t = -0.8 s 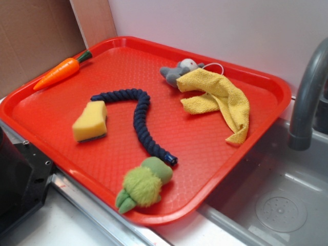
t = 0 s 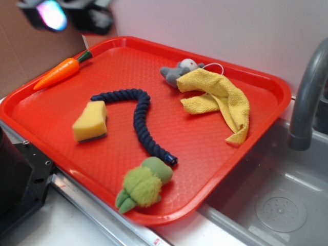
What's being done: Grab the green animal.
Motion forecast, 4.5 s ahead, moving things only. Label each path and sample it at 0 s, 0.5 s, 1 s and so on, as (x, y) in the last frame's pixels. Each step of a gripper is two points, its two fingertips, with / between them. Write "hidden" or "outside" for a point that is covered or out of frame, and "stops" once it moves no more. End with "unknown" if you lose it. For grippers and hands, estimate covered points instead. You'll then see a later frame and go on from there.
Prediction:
green plush animal: (144, 184) (144, 184) (144, 184) (144, 184) (144, 184) (144, 184) (144, 184) (152, 177) (163, 166) (168, 122)
robot's right gripper: (60, 34)/(95, 37) (128, 111)/(175, 115) (133, 144)/(173, 159) (164, 144)/(201, 160) (165, 143)/(202, 158) (132, 166)/(175, 186) (116, 193)/(160, 213) (130, 195)/(170, 213) (141, 181)/(177, 197) (157, 156)/(178, 170)

